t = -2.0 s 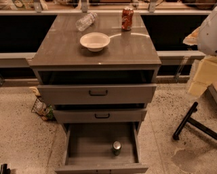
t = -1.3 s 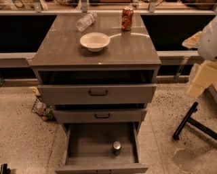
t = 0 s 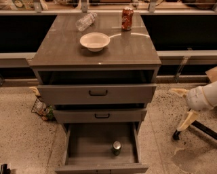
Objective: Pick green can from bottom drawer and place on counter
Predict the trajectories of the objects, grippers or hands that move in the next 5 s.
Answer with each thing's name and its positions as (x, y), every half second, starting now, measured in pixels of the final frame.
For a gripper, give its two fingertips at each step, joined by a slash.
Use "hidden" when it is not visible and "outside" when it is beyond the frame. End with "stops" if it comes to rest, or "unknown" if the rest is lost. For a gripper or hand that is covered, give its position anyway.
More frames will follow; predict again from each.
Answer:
robot gripper: (170, 90)/(177, 129) (168, 93)/(175, 132) (161, 110)/(167, 146) (150, 129)/(156, 164) (141, 135)/(146, 168) (137, 136)/(141, 168) (139, 135)/(140, 165) (134, 134)/(135, 164) (129, 133)/(129, 162) (128, 133)/(126, 161) (126, 132)/(124, 159)

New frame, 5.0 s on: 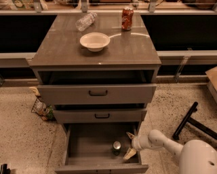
green can: (117, 148) (117, 148) (117, 148) (119, 146) (121, 145) (130, 144) (140, 136) (142, 125) (145, 114) (148, 100) (153, 77)
robot gripper: (126, 132)/(124, 159) (121, 133)/(120, 158) (116, 135)/(116, 156) (118, 137)/(117, 153) (119, 139)/(118, 150) (128, 136)/(128, 149) (137, 127)/(139, 142) (139, 116)/(141, 132) (141, 105)/(144, 121) (144, 90)/(147, 107) (147, 67)/(152, 86)

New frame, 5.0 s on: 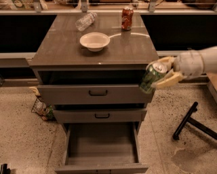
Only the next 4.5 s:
green can: (153, 77) (151, 60) (152, 57) (152, 51) (153, 40) (144, 39) (136, 41) (132, 43) (131, 42) (131, 41)
robot gripper: (147, 67)/(152, 86) (147, 48)/(151, 69) (148, 44)/(150, 64) (150, 39)/(149, 58) (152, 30)/(150, 47) (143, 28)/(141, 45) (135, 30)/(133, 46) (132, 32)/(130, 48) (131, 29)/(130, 50) (131, 28)/(130, 51)

